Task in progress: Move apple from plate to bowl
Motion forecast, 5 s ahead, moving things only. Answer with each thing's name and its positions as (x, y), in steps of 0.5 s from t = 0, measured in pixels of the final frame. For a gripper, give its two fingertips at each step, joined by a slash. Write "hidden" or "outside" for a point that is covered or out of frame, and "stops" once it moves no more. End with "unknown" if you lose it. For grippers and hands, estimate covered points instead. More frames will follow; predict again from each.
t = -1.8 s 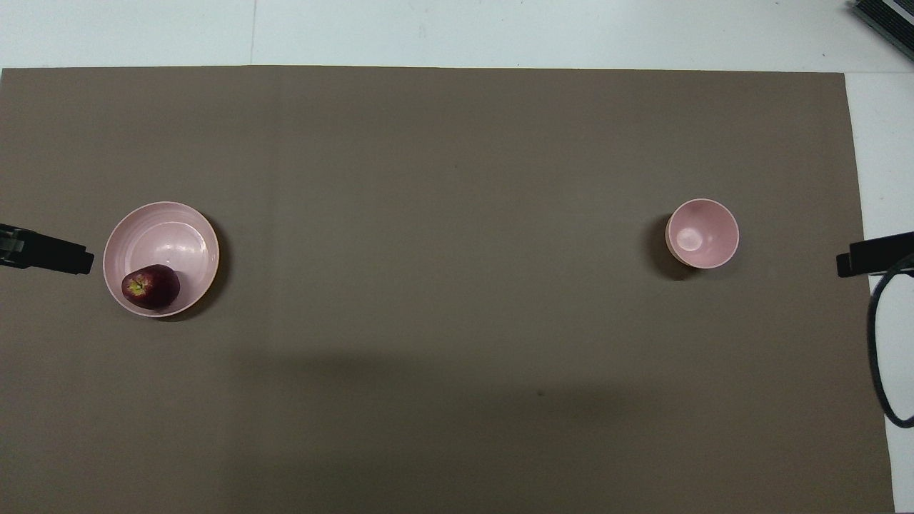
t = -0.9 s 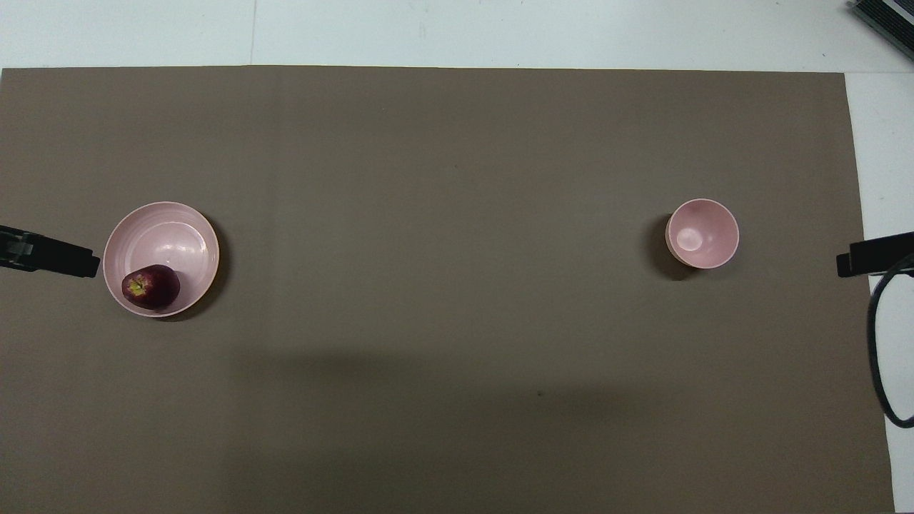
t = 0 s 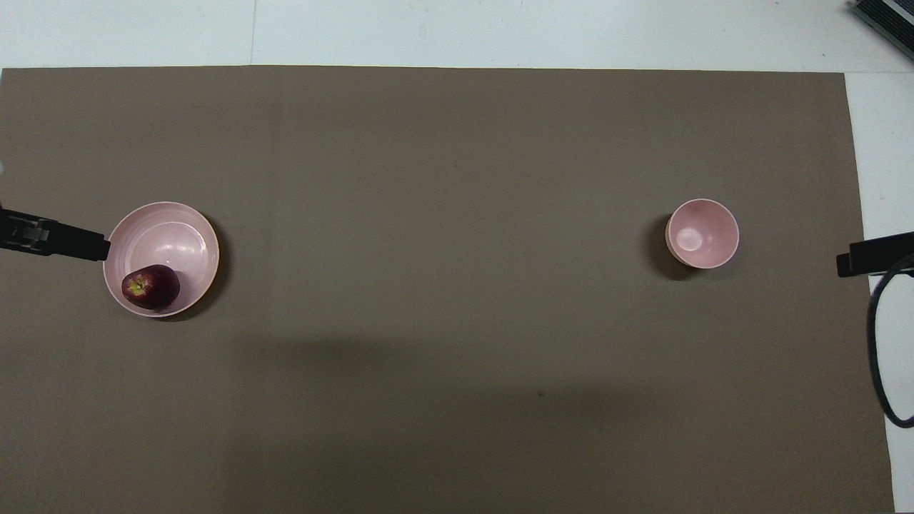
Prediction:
dark red apple: (150, 287) (150, 287) (150, 287) (150, 287) (150, 287) (150, 287) (150, 287) (150, 287) (147, 281) (134, 264) (166, 252)
robot's left gripper: (98, 248)/(19, 234) (114, 246)/(39, 233) (135, 248)/(66, 236) (161, 244)/(97, 233) (179, 241)/(120, 231) (153, 241)/(100, 229) (175, 266)/(125, 257) (176, 279)/(138, 271) (174, 270)/(136, 261) (163, 255)/(124, 247) (159, 236)/(118, 229)
robot's right gripper: outside/(840, 266) outside/(840, 266) outside/(840, 266) outside/(840, 266) outside/(840, 266) outside/(840, 266) outside/(840, 266) outside/(840, 266) outside/(840, 266) outside/(846, 266) (859, 248)/(784, 246)

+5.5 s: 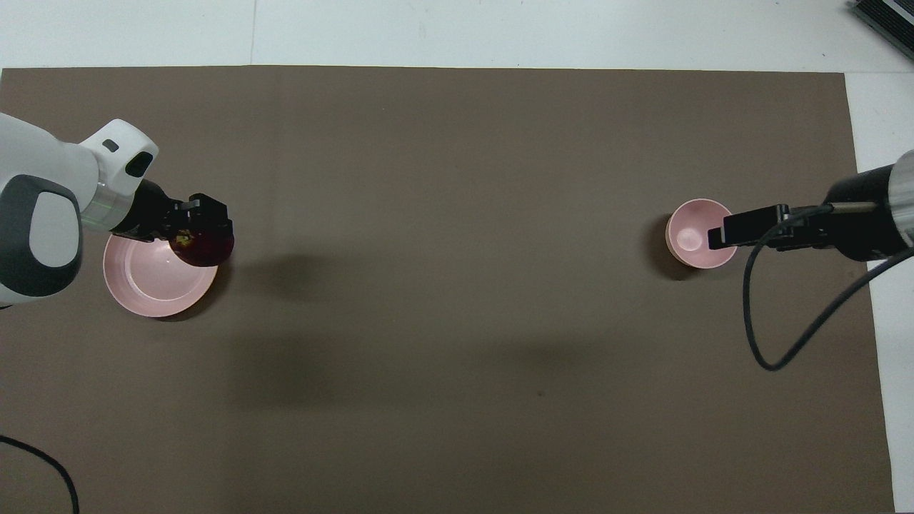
dark red apple: (201, 241) (296, 234) (370, 236) (442, 239) (505, 254) (531, 261) (548, 263) (590, 266) (643, 267) (699, 242) (726, 223)
robot's left gripper: (223, 225)/(185, 233) (310, 209)/(285, 243) (381, 202)/(369, 250) (463, 211)/(453, 266) (518, 224)/(510, 281) (542, 229)/(536, 287) (541, 225)/(533, 291) (495, 206)/(484, 276) (444, 195)/(429, 259) (408, 189)/(382, 243) (360, 179)/(321, 223)
robot's right gripper: (768, 242)/(707, 239) (663, 251)/(613, 251) (586, 257)/(553, 243) (518, 256)/(501, 231) (521, 265)/(507, 240) (522, 266)/(509, 243) (520, 268)/(507, 245) (549, 267)/(532, 246) (646, 272)/(610, 264) (737, 232)/(688, 238) (745, 222)/(696, 234)

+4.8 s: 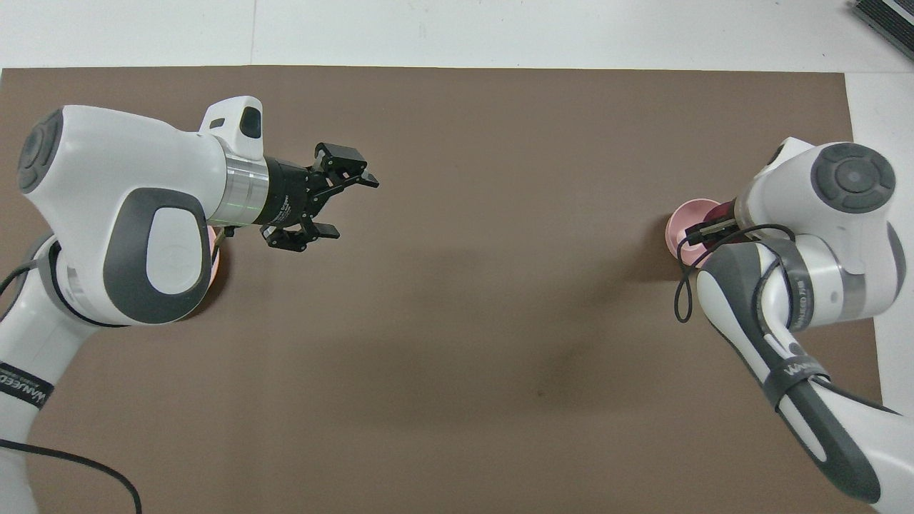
dark red apple: (728, 223) (723, 224) (709, 228) stops
robot's left gripper: (375, 181)/(342, 229) (324, 174)/(281, 211) (264, 182)/(208, 198) (205, 197)/(138, 189) (161, 227)/(86, 214) (122, 245)/(42, 235) (130, 241)/(52, 230) (135, 238)/(57, 227) (127, 238)/(47, 227) stops
robot's right gripper: (748, 221)/(698, 233) (738, 223)/(688, 234) (735, 225)/(686, 236) (732, 228)/(684, 238) (736, 226)/(682, 237) (744, 209)/(684, 217) (785, 232)/(714, 233) (884, 284)/(801, 281) (902, 289)/(816, 286) (896, 291)/(813, 287) (904, 299)/(825, 295)

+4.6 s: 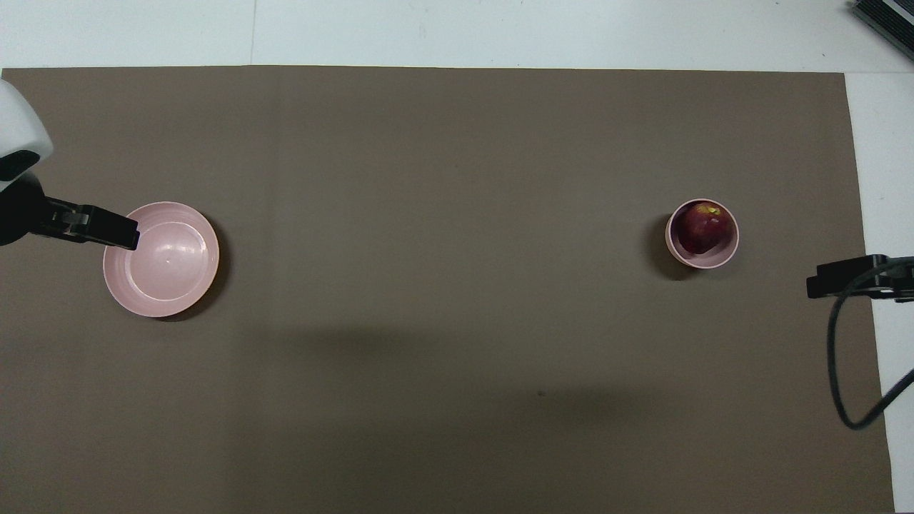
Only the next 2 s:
robot's right gripper: (889, 293)/(809, 288) (909, 300)/(831, 299) outside/(851, 270) outside/(835, 263) (903, 254)/(820, 259)

